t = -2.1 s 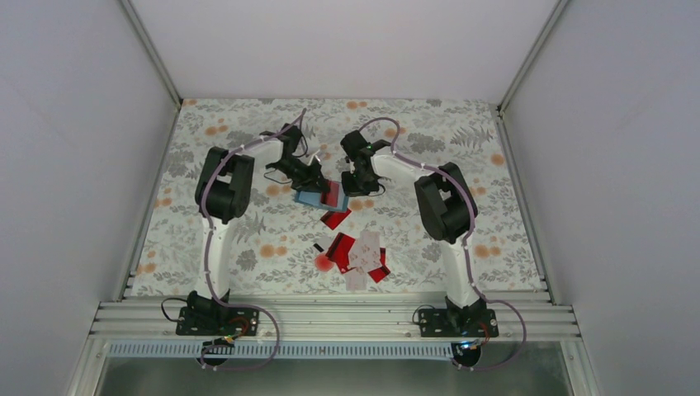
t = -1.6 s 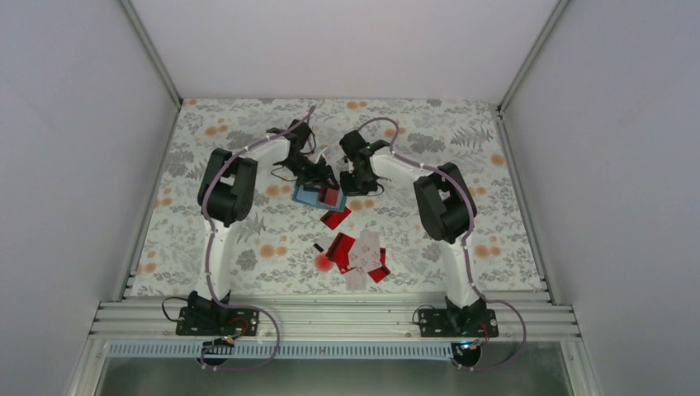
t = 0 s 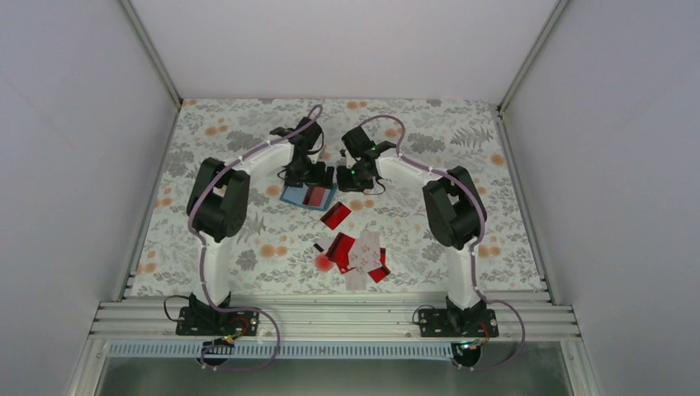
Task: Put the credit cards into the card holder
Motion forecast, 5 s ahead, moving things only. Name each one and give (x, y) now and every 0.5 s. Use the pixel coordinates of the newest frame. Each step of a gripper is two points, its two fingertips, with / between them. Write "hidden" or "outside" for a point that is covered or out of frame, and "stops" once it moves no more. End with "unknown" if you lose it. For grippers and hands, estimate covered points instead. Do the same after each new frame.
robot's left gripper: (303, 186)/(332, 188) (306, 190)/(330, 191) (309, 190)/(332, 191) (313, 193)/(335, 193) (316, 194)/(338, 192) (315, 184)/(336, 183) (296, 185)/(311, 185) (291, 189)/(306, 189) (286, 178)/(303, 179) (292, 196)/(310, 195) (292, 193)/(309, 192)
robot's right gripper: (340, 188)/(344, 188) (338, 189)/(341, 189) (336, 194)/(339, 194) (336, 196)/(339, 196) (338, 198)/(341, 198) (344, 193)/(347, 193) (329, 183)/(333, 184) (316, 188)/(320, 189) (329, 187)/(336, 187) (317, 184)/(322, 185) (315, 194)/(319, 195)

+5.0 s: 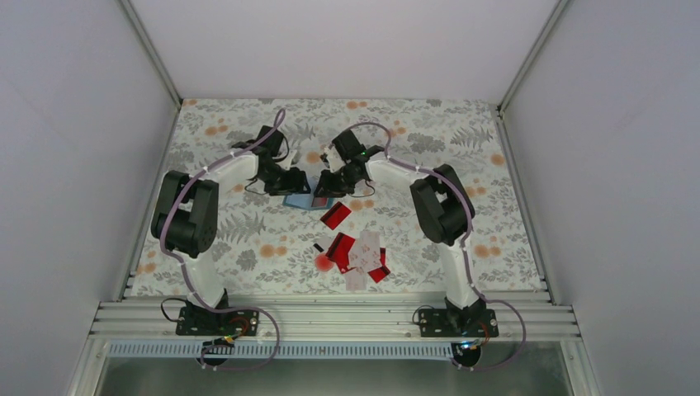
robot's left gripper: (292, 192)/(309, 191) (292, 196)/(309, 195) (299, 195)/(315, 193) (312, 192)/(327, 190) (329, 187)/(344, 186) (340, 182)/(354, 180) (327, 164)/(344, 166) (294, 180)/(314, 184) (287, 191)/(308, 195) stops
robot's right gripper: (315, 195)/(319, 196) (320, 202)/(323, 203) (320, 202)/(324, 202) (329, 196)/(332, 196) (349, 184)/(353, 185) (361, 182)/(369, 184) (370, 194)/(387, 196) (354, 229)/(382, 228) (358, 244)/(386, 245) (357, 253)/(383, 253) (359, 255)/(381, 254)

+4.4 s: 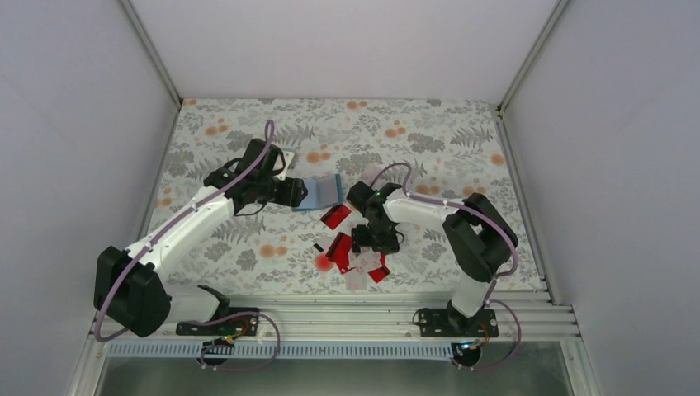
white floral credit card: (370, 244) (370, 244) (370, 244) (369, 244) (368, 236) (360, 215) (352, 200) (347, 192) (349, 179) (363, 152) (367, 140)
robot's left gripper: (286, 188)/(306, 193) (286, 190)/(306, 194) (286, 190)/(306, 195) (295, 192)/(314, 196) (308, 192)/(326, 194) (323, 192)/(338, 193) (330, 190)/(344, 190) (338, 188)/(348, 188) (346, 186)/(347, 186) (361, 153)/(361, 153) (367, 136)/(367, 137)
robot's right gripper: (357, 253)/(383, 253) (360, 255)/(381, 254) (358, 256)/(378, 254) (359, 252)/(378, 251) (364, 241)/(382, 241) (355, 218)/(374, 219) (344, 204)/(363, 205) (340, 202)/(359, 202) (334, 199)/(361, 199) (366, 156)/(384, 160) (377, 138)/(379, 136)

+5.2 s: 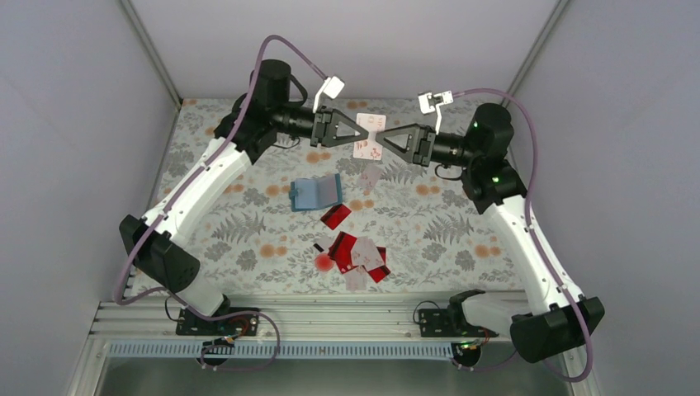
white floral credit card: (369, 137) (370, 136) (371, 137) (372, 141) (372, 138) (373, 135) (371, 138) (363, 142) (361, 135) (359, 126) (358, 118)
robot's left gripper: (366, 135)/(366, 135) (367, 134)/(367, 134) (369, 133)/(369, 133) (369, 130)/(369, 130) (368, 129)/(368, 129) (371, 123)/(371, 123) (374, 122)/(374, 123) (361, 132)/(364, 131) (349, 131)/(364, 121) (342, 125)/(352, 117) (346, 117)/(351, 111)
robot's right gripper: (377, 137)/(378, 135) (375, 137)/(375, 135) (373, 137)/(373, 137) (372, 135)/(372, 134) (369, 133)/(371, 129) (368, 150)/(368, 150) (363, 147)/(363, 147) (354, 150)/(354, 150) (352, 141)/(352, 141) (351, 133)/(351, 133) (349, 125)/(349, 126)

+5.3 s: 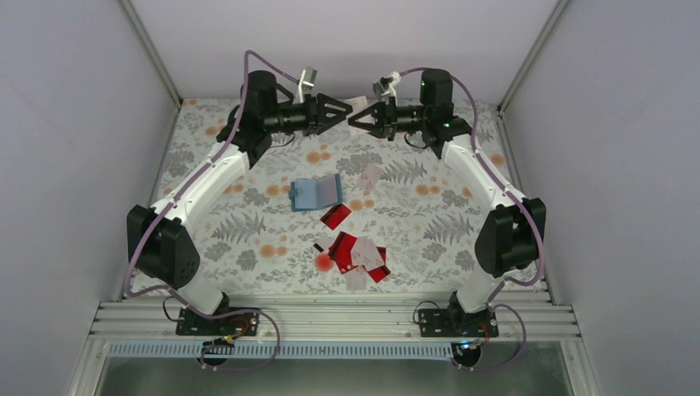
white floral credit card: (359, 116) (357, 115) (355, 114) (343, 120) (311, 157) (308, 183) (310, 190) (312, 192) stops
robot's left gripper: (346, 115)/(351, 109) (350, 114)/(353, 111) (353, 111)/(353, 110) (338, 107)/(339, 107) (306, 158)/(306, 158) (305, 176)/(305, 176) (307, 184)/(307, 184) (308, 185)/(308, 185) (310, 187)/(311, 187) stops
robot's right gripper: (349, 122)/(349, 123) (348, 121)/(349, 121) (349, 121)/(349, 121) (348, 116)/(353, 131) (341, 153)/(355, 162) (327, 180)/(334, 182) (324, 182)/(329, 183) (331, 191)/(334, 192) stops

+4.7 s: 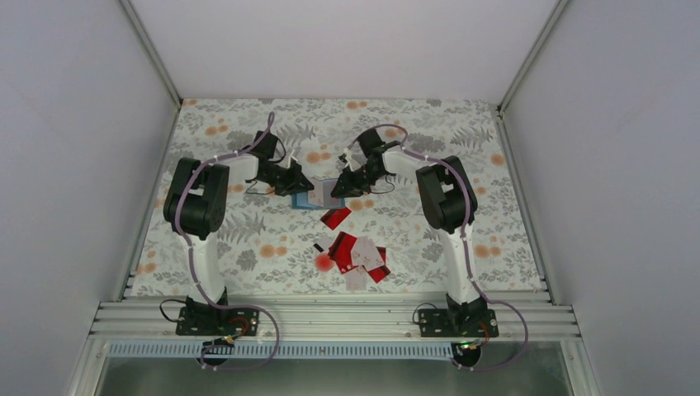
white floral credit card: (316, 193) (317, 193) (319, 193) (320, 193) (322, 193) (325, 192) stops
robot's left gripper: (313, 188)/(313, 188) (314, 189)/(314, 189) (316, 187)/(316, 187) (316, 188)/(316, 188) (318, 189)/(319, 189) (321, 190)/(322, 189) (326, 188)/(326, 188) (329, 185)/(330, 185) (329, 185)/(331, 184) (325, 185)/(335, 182) (324, 184)/(340, 184)
robot's right gripper: (333, 195)/(337, 196) (334, 195)/(337, 196) (334, 195)/(337, 196) (333, 194)/(339, 196) (347, 192)/(350, 193) (348, 198)/(348, 198) stops

